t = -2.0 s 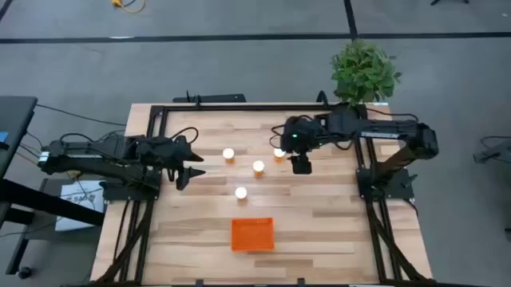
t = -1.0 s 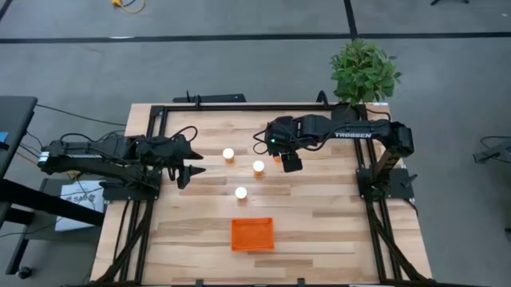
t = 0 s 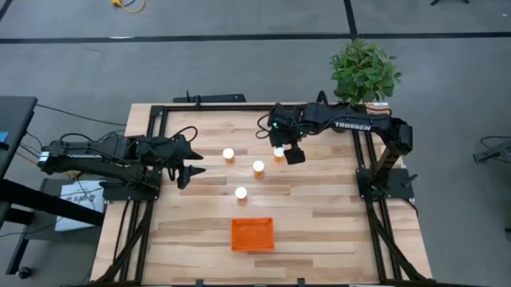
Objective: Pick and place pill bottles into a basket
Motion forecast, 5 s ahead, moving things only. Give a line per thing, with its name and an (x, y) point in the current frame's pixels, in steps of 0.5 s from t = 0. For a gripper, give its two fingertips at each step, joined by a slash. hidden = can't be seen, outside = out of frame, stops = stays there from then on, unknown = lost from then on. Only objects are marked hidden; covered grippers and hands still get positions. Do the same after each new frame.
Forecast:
robot's right gripper: (284, 152)/(280, 136) (283, 155)/(279, 140) (278, 158)/(275, 143) (283, 160)/(280, 145) (280, 160)/(277, 146) (279, 159)/(276, 145) (280, 162)/(277, 147) (278, 160)/(276, 146) (279, 165)/(276, 151) (280, 162)/(277, 148) (280, 160)/(279, 151)

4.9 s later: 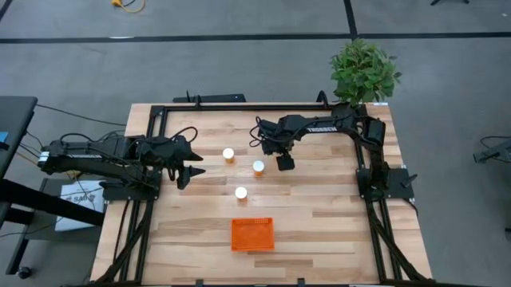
orange pill bottle with white cap: (279, 153) (279, 154) (278, 151) (276, 153) (274, 161) (269, 178) (266, 195) (265, 206) (265, 218) (264, 228) (262, 226)
robot's right gripper: (280, 160)/(278, 150) (281, 160)/(279, 151) (278, 158)/(277, 149) (278, 158)/(276, 150) (279, 168)/(277, 159) (275, 181)/(273, 172) (271, 202)/(268, 192) (267, 216)/(263, 204) (265, 229)/(260, 218) (267, 235)/(260, 224) (264, 232)/(257, 222)

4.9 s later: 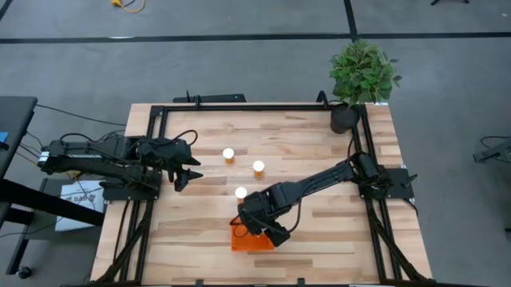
robot's left gripper: (201, 165)/(203, 175) (201, 165)/(203, 175) (201, 165)/(203, 175) (201, 165)/(203, 175) (201, 165)/(203, 175) (201, 165)/(203, 175) (201, 165)/(203, 175) (201, 165)/(203, 175) (201, 165)/(203, 175) (213, 163)/(213, 175) (221, 149)/(220, 160)
robot's right gripper: (264, 232)/(257, 222) (265, 232)/(257, 223) (266, 233)/(258, 225) (265, 234)/(257, 225) (266, 234)/(258, 226) (266, 234)/(257, 226) (267, 235)/(258, 226) (268, 235)/(258, 225) (271, 223)/(263, 211) (274, 180)/(272, 166) (288, 133)/(292, 119)

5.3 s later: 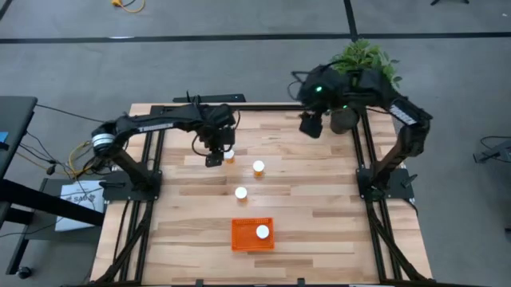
robot's right gripper: (299, 116)/(304, 102) (309, 108)/(315, 94) stops

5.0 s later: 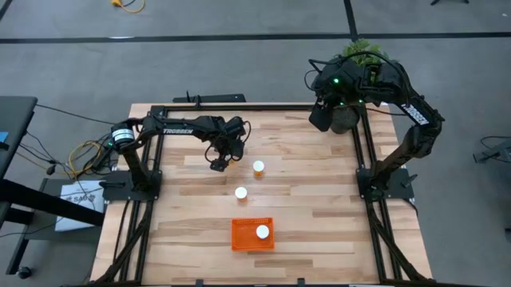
robot's left gripper: (234, 151)/(228, 165) (233, 153)/(228, 166) (232, 153)/(229, 163) (232, 154)/(229, 162) (227, 157)/(224, 166) (226, 157)/(223, 166) (225, 184)/(219, 195) (236, 212)/(229, 222) (247, 221)/(240, 230) (245, 230)/(237, 239) (246, 235)/(238, 244)

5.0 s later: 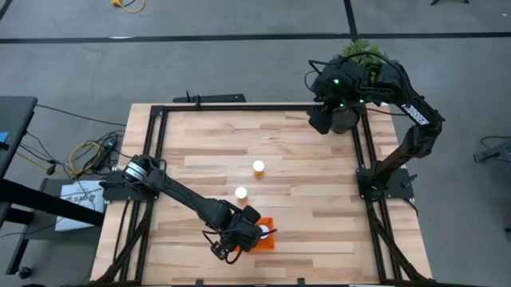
robot's left gripper: (246, 235)/(238, 244) (247, 238)/(239, 247) (247, 239)/(239, 248) (247, 238)/(238, 249) (246, 234)/(236, 246) (238, 209)/(227, 220) (225, 181)/(216, 192) (223, 158)/(218, 171) (225, 161)/(219, 174) (232, 161)/(226, 174) (239, 164)/(232, 177)
robot's right gripper: (307, 113)/(313, 101) (306, 118)/(312, 105) (306, 118)/(312, 105) (306, 118)/(312, 105) (306, 118)/(312, 105) (306, 117)/(312, 105) (299, 119)/(305, 106) (289, 120)/(292, 106) (294, 116)/(300, 104) (288, 139)/(295, 129) (284, 162)/(286, 149)

